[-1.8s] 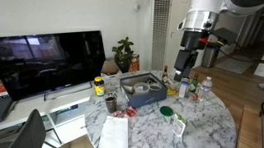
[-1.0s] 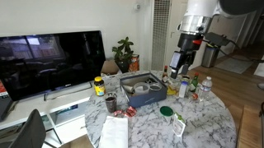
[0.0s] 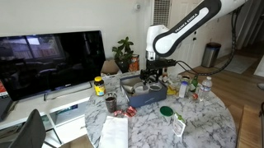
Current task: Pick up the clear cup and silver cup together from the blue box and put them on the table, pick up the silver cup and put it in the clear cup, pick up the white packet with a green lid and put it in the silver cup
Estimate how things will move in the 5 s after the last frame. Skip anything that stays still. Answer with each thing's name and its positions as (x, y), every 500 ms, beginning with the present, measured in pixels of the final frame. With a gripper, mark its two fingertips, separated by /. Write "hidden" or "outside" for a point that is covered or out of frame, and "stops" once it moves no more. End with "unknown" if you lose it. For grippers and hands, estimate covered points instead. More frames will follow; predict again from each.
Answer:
clear plastic cup: (141, 93) (141, 93) (141, 93) (141, 93) (141, 93) (141, 93) (141, 88) (140, 82) (142, 80) (144, 83) (144, 90)
silver cup: (155, 92) (155, 92) (155, 92) (154, 92) (154, 92) (154, 92) (153, 87) (152, 82) (156, 79) (158, 81) (159, 87)
gripper: (156, 82)/(145, 85) (157, 82)/(145, 85) (155, 87)/(144, 88) (150, 89)/(143, 89) (151, 89)/(143, 89) (150, 90)/(144, 90) (147, 89)/(146, 89) (148, 79)/(147, 79) (150, 71)/(149, 71) (153, 78)/(152, 79) (151, 84)/(151, 85)

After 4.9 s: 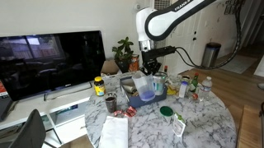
clear plastic cup: (144, 86) (143, 100) (141, 115) (142, 122) stops
silver cup: (159, 83) (158, 97) (156, 110) (155, 115) (156, 114) (156, 114) (156, 113) (156, 113) (156, 113) (157, 113) (156, 106)
gripper: (153, 80)/(152, 81) (149, 99)/(148, 100) (149, 112)/(148, 112) (149, 113)/(146, 115) (152, 109)/(142, 115) (151, 99)/(139, 105) (158, 92)/(148, 98) (162, 99)/(156, 105) (163, 106)/(158, 111) (163, 109)/(161, 110) (160, 104)/(160, 104)

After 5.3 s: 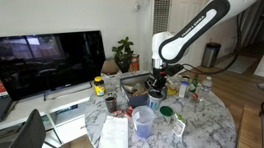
silver cup: (155, 100) (153, 93) (148, 98) (144, 112) (143, 120) stops
white packet with green lid: (179, 125) (179, 125) (179, 125) (179, 125) (179, 125) (179, 125) (179, 125) (179, 125) (177, 120) (175, 114) (162, 98)
gripper: (159, 94)/(159, 94) (159, 82)/(158, 82) (155, 93)/(155, 93) (150, 98)/(148, 98) (155, 95)/(146, 100) (174, 98)/(165, 107) (182, 108)/(174, 116) (184, 115)/(178, 121) (183, 118)/(180, 120) (179, 107)/(176, 109) (169, 83)/(167, 84)

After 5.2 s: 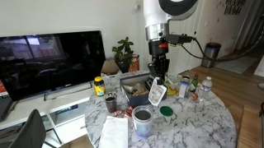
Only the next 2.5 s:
white packet with green lid: (157, 92) (147, 106) (142, 107) (142, 111) (143, 116) (143, 119)
gripper: (162, 83)/(160, 85) (151, 97)/(149, 99) (146, 99)/(143, 101) (145, 95)/(138, 100) (143, 78)/(130, 82) unknown

